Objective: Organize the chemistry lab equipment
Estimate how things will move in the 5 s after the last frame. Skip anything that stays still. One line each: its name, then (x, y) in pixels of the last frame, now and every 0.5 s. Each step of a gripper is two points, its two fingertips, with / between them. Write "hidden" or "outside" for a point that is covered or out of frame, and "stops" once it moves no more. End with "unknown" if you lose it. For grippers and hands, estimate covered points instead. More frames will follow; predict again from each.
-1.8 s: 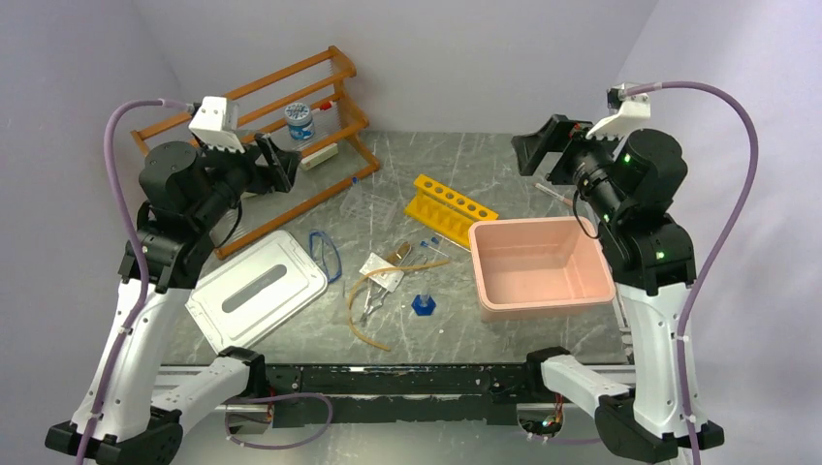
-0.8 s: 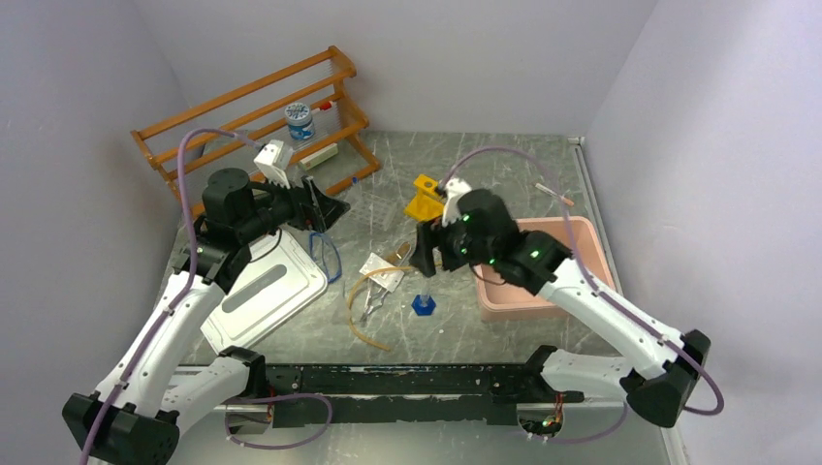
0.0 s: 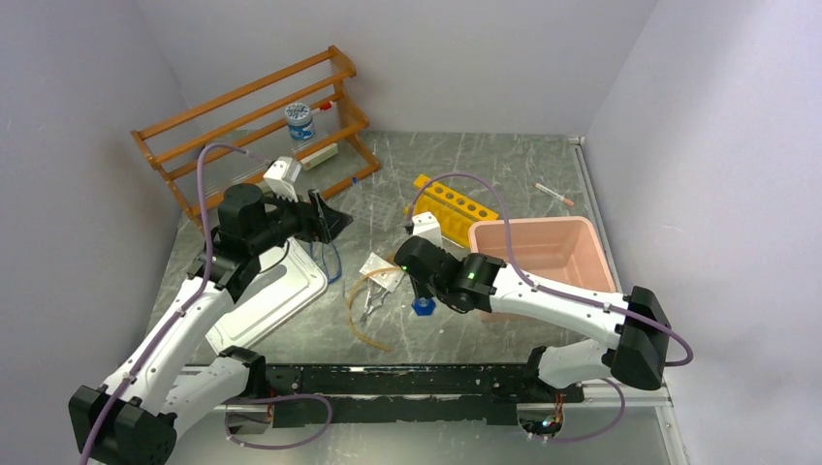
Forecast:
graduated cylinder with blue base: (424, 293) (421, 272) (462, 233) (500, 221) (510, 250) (497, 265) (504, 268) (507, 269) (506, 270) (506, 270) hidden
robot's left gripper: (327, 211)/(351, 217) (357, 226)/(377, 236) (383, 232)/(401, 246) (375, 222)/(396, 235) (368, 226)/(391, 239) (370, 226)/(394, 238) (385, 205)/(409, 214) (377, 197)/(403, 206) (340, 205)/(371, 207) (289, 211)/(324, 201) (290, 211)/(324, 202)
robot's right gripper: (416, 279)/(426, 276) (425, 253)/(432, 252) (460, 203)/(466, 204) (533, 192)/(539, 197) (529, 247)/(535, 252) (518, 245)/(522, 252) (530, 246)/(538, 260) (540, 218)/(552, 232) (432, 190)/(448, 190) (406, 233)/(418, 224) (420, 230)/(431, 217)

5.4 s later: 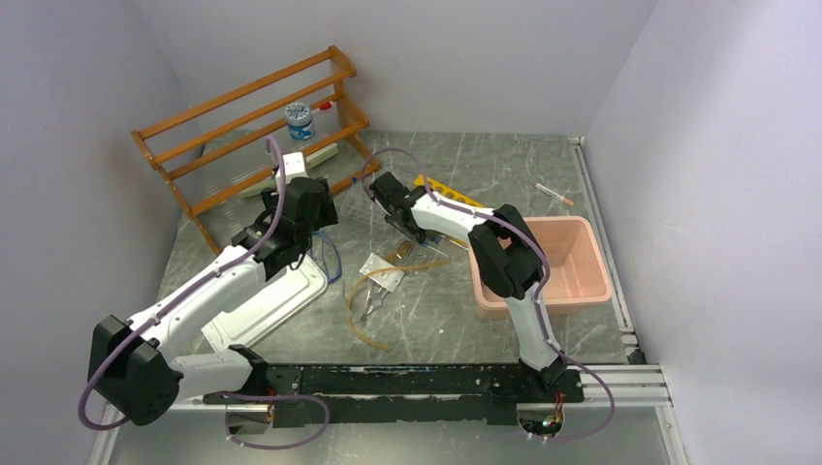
clear glass test tube: (451, 241) (451, 241) (441, 229) (432, 217) (422, 207) (414, 209) (406, 211) (400, 213) (405, 209) stops
robot's left gripper: (291, 210)/(325, 203) (296, 204)/(329, 197) (314, 195)/(345, 192) (328, 202)/(357, 200) (342, 213)/(373, 211) (376, 222)/(397, 221) (396, 228)/(399, 228) (398, 229)/(400, 232) (403, 220)/(405, 224) (405, 218)/(407, 222) (403, 210)/(413, 226)
robot's right gripper: (422, 233)/(429, 224) (421, 231)/(426, 225) (417, 234)/(421, 227) (420, 223)/(423, 218) (398, 187)/(403, 183) (389, 191)/(393, 191) (385, 198)/(389, 199) (395, 189)/(414, 195) (405, 193)/(415, 195) (407, 197)/(414, 199) (415, 188)/(421, 189)

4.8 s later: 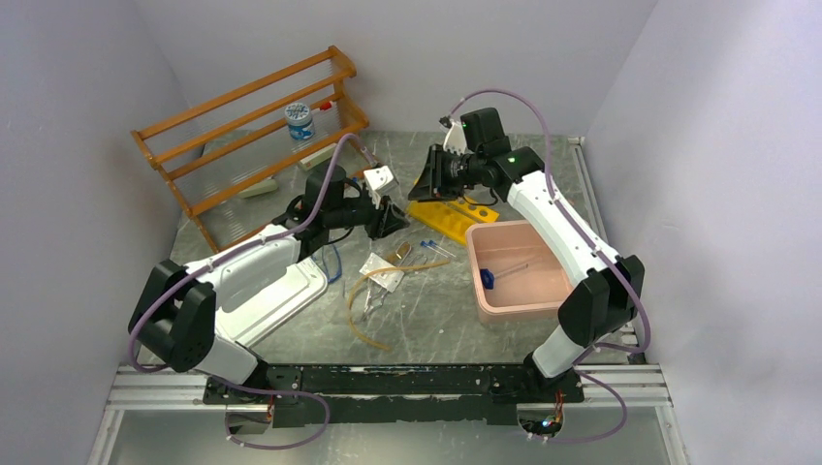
yellow test tube rack: (450, 209) (450, 209) (450, 209) (449, 209) (441, 204) (435, 201) stops
clear glass test tube: (407, 209) hidden hidden hidden (410, 172) (407, 173) stops
robot's left gripper: (406, 217)/(410, 224) (376, 193)/(396, 205) (352, 192)/(374, 198) (352, 196)/(373, 201) (352, 196)/(373, 201) (351, 196)/(372, 201) (350, 195)/(371, 199) (349, 197)/(371, 202) (331, 196)/(363, 199) (347, 228)/(365, 233) (356, 278)/(369, 281)
robot's right gripper: (411, 197)/(416, 198) (432, 131)/(439, 131) (432, 148)/(439, 147) (427, 156)/(433, 154) (416, 158)/(422, 156) (407, 156)/(413, 154) (405, 157)/(411, 154) (402, 159)/(414, 155) (400, 151)/(424, 145) (412, 196)/(431, 195) (416, 208)/(432, 209)

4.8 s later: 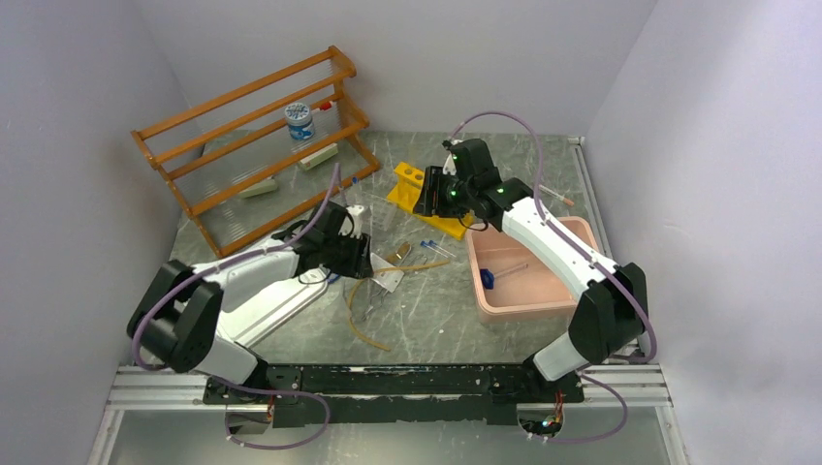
amber rubber tubing: (380, 293) (380, 294) (381, 290) (383, 263) (383, 247) (382, 242) (383, 234) (399, 224) (496, 209) (509, 259) (503, 272)
robot's left gripper: (359, 270)/(372, 274) (359, 276)/(367, 278) (364, 276)/(364, 276) (371, 247)/(371, 247) (379, 220)/(379, 220) (381, 212)/(381, 212) (384, 206)/(384, 206) (376, 196)/(395, 204) (360, 191)/(383, 202) (359, 196)/(383, 207) (360, 200)/(384, 210)
robot's right gripper: (415, 210)/(431, 211) (415, 208)/(431, 209) (416, 206)/(431, 208) (414, 210)/(430, 214) (406, 196)/(417, 212) (396, 188)/(402, 205) (388, 191)/(391, 200) (394, 179)/(394, 179) (507, 129)/(507, 129) (523, 236)/(523, 236) (492, 247)/(492, 248)

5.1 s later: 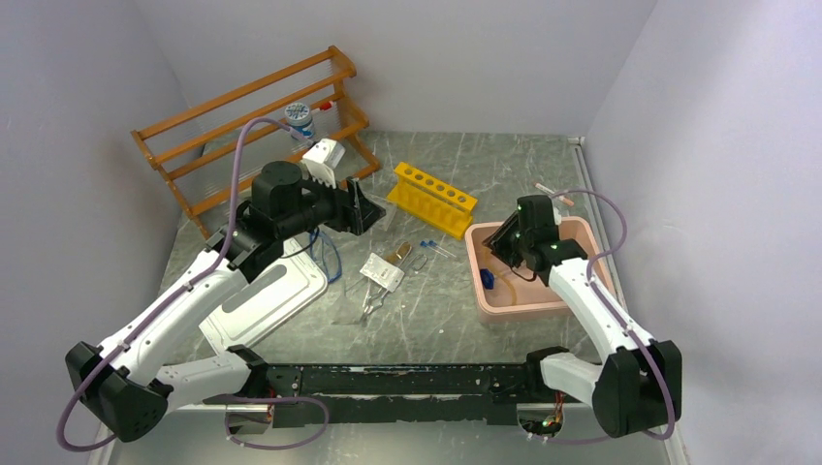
graduated cylinder with blue base: (506, 272) (506, 272) (504, 265) (500, 248) (500, 248) hidden (500, 248) stops
pink plastic bin: (538, 267) (538, 266) (535, 257) (529, 238) stops
amber rubber tubing: (502, 274) (503, 267) (502, 258) (495, 243) stops
robot's left gripper: (360, 201)/(384, 210) (363, 204)/(387, 213) (367, 201)/(391, 210) (368, 201)/(392, 210) (352, 202)/(379, 205) (309, 208)/(340, 203) (314, 209)/(344, 205) stops
robot's right gripper: (486, 242)/(493, 249) (515, 229)/(525, 237) (524, 227)/(534, 234) (514, 203)/(528, 211) (476, 175)/(489, 177) (413, 241)/(425, 236) (428, 251)/(437, 244) stops

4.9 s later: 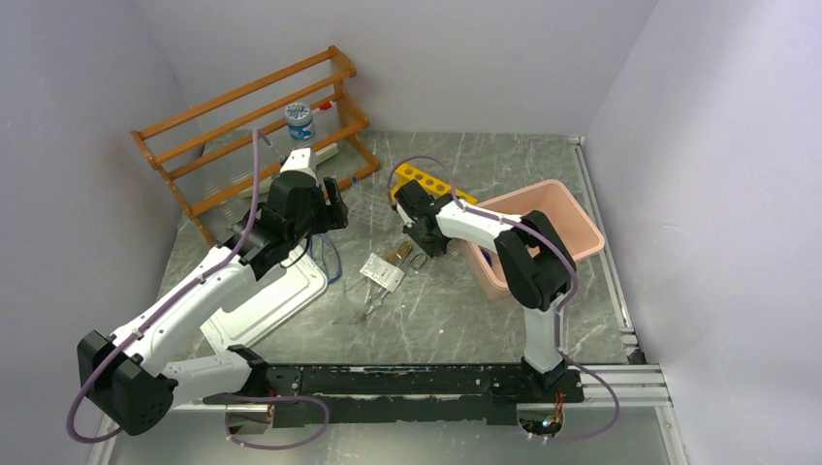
small blue-capped tube: hidden hidden (415, 221) (402, 229) (397, 233) (397, 235) (394, 234) hidden hidden hidden hidden
robot's left gripper: (316, 211)/(345, 207) (318, 213)/(347, 208) (353, 212)/(378, 209) (387, 223)/(400, 217) (389, 229)/(397, 224) (391, 233)/(396, 230) (386, 228)/(388, 227) (344, 189)/(347, 189) (353, 179)/(356, 179) stops
robot's right gripper: (434, 253)/(439, 248) (430, 250)/(432, 248) (415, 226)/(417, 225) (403, 236)/(405, 234) (400, 239)/(402, 237) (400, 240)/(402, 238) (396, 244)/(410, 230) (403, 223)/(422, 216) (411, 215)/(431, 211) (416, 213)/(436, 209) (417, 215)/(437, 212)

